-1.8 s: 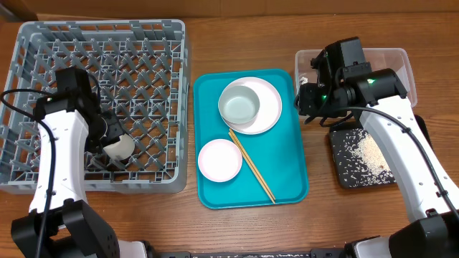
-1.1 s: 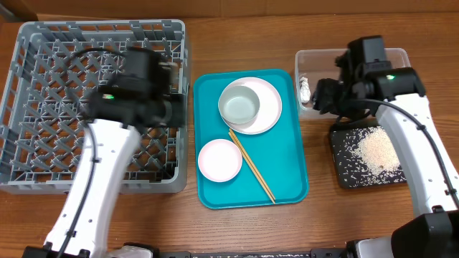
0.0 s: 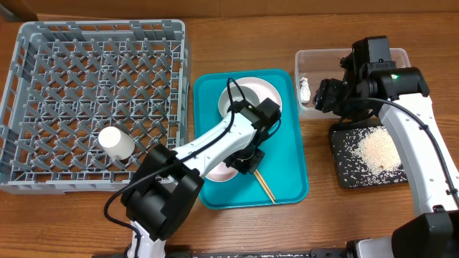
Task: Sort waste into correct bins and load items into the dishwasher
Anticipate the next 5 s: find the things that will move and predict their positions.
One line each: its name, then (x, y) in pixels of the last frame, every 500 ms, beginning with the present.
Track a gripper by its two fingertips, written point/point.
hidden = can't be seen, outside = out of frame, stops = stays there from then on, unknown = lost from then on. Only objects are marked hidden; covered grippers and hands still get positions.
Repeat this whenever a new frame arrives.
small pink bowl: (220, 161) (218, 153) (184, 91) (142, 45) (145, 42) (139, 50) (134, 55) (130, 59) (124, 69) (121, 76) (120, 77)
robot's left gripper: (235, 166)/(240, 170) (235, 165)/(235, 165) (207, 96)/(207, 96) (150, 52)/(150, 52) (153, 48)/(153, 48) (140, 54)/(140, 54) (137, 62)/(137, 62) (131, 62)/(131, 62) (118, 89)/(131, 84) (100, 83)/(123, 76) (155, 61)/(188, 68)
robot's right gripper: (315, 101)/(338, 109) (315, 101)/(338, 109) (315, 101)/(338, 109) (315, 101)/(338, 109) (315, 102)/(338, 109) (315, 102)/(338, 109) (315, 102)/(338, 110) (315, 103)/(338, 110) (315, 103)/(338, 111) (315, 103)/(338, 111) (316, 104)/(350, 115)

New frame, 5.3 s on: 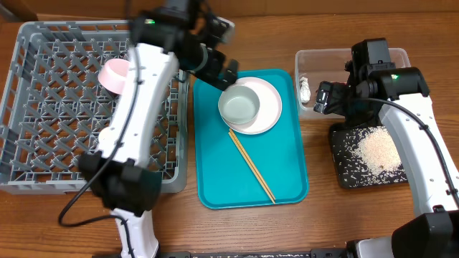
grey bowl: (239, 105) (239, 105) (239, 105) (235, 100) (209, 73) (169, 51) (159, 49) (157, 59) (151, 79) (141, 102) (138, 102)
robot's left gripper: (206, 67)/(236, 81) (244, 100)/(265, 115) (252, 117)/(257, 120) (248, 113)/(248, 113) (227, 74)/(227, 74) (168, 51)/(168, 51) (163, 55)/(164, 55) (159, 64)/(159, 64) (150, 76)/(150, 76) (137, 96)/(143, 90) (121, 71)/(142, 71)
robot's right gripper: (318, 104)/(354, 115) (331, 106)/(368, 120) stops

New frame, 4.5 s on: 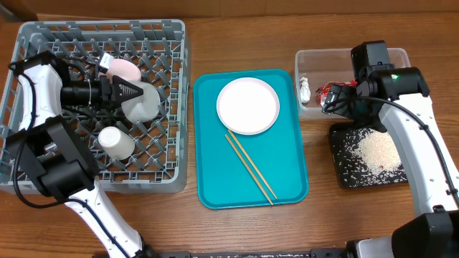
wooden chopstick: (252, 164) (252, 164) (252, 164) (252, 164) (252, 164) (252, 164) (252, 164) (252, 164) (252, 164) (244, 164) (241, 163)
robot's left gripper: (137, 96)/(143, 90) (121, 71)/(142, 71) (143, 76)/(172, 77) (196, 108)/(232, 98) (214, 128)/(254, 124) (178, 143)/(222, 135) (209, 159)/(243, 145) (226, 170)/(257, 158) (229, 172)/(255, 161) (243, 166)/(243, 166) (240, 167)/(240, 167)
robot's right gripper: (332, 108)/(369, 121) (332, 108)/(369, 121) (332, 108)/(370, 121) (345, 110)/(382, 127) (352, 113)/(389, 131) stops

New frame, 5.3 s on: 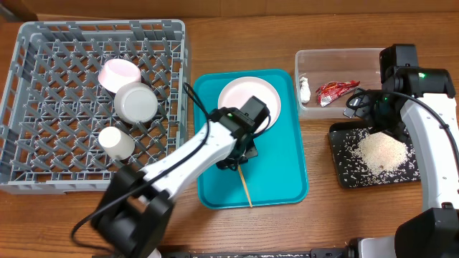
pale pink plate: (250, 105) (250, 105) (250, 105) (250, 105) (250, 105) (250, 105) (242, 107) (233, 109) (213, 87) (190, 69) (176, 72)
wooden chopstick: (240, 167) (196, 130) (172, 116) (173, 123) (176, 127) stops
wooden chopstick: (238, 162) (196, 126) (173, 112) (173, 119) (177, 124) stops
robot's left gripper: (235, 159)/(235, 159) (195, 116)/(195, 116) (168, 101)/(168, 101) (169, 110)/(174, 111) (175, 84)/(193, 85) (236, 94)/(258, 107) (250, 123)/(265, 135) (257, 129)/(257, 129) (255, 99)/(255, 99) (207, 68)/(207, 68) (183, 65)/(183, 65)

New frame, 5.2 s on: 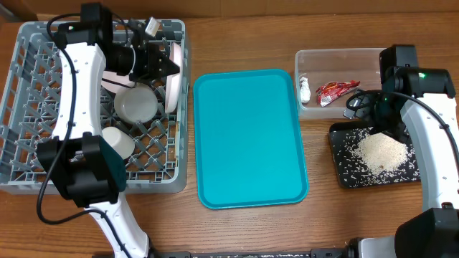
pale pink plate: (174, 77) (174, 86) (174, 92) stops
robot's left gripper: (177, 70)/(177, 70) (151, 82)/(170, 76) (107, 114)/(147, 103) (106, 151)/(148, 140) (93, 179)/(139, 167) (82, 186)/(130, 174) stops
robot's right gripper: (353, 116)/(390, 133) (332, 84)/(366, 97) (304, 88)/(338, 91) (307, 92)/(342, 95) (310, 77)/(346, 80) (336, 93)/(380, 94) (345, 106)/(392, 105) (341, 105)/(386, 104) (343, 100)/(388, 97) (343, 118)/(385, 115) (348, 129)/(391, 127)

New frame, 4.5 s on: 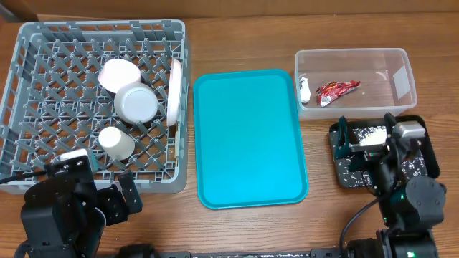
robot's left gripper: (82, 186)/(130, 174) (82, 186)/(130, 174) (82, 186)/(130, 174) (82, 186)/(130, 174) (82, 186)/(130, 174) (82, 186)/(130, 174) (78, 173)/(126, 161) (103, 157)/(146, 151) (105, 145)/(148, 141) (119, 147)/(158, 146) (129, 151)/(167, 152)
robot's right gripper: (343, 118)/(385, 115) (348, 129)/(391, 127) (347, 138)/(390, 136) (337, 145)/(378, 143) stops

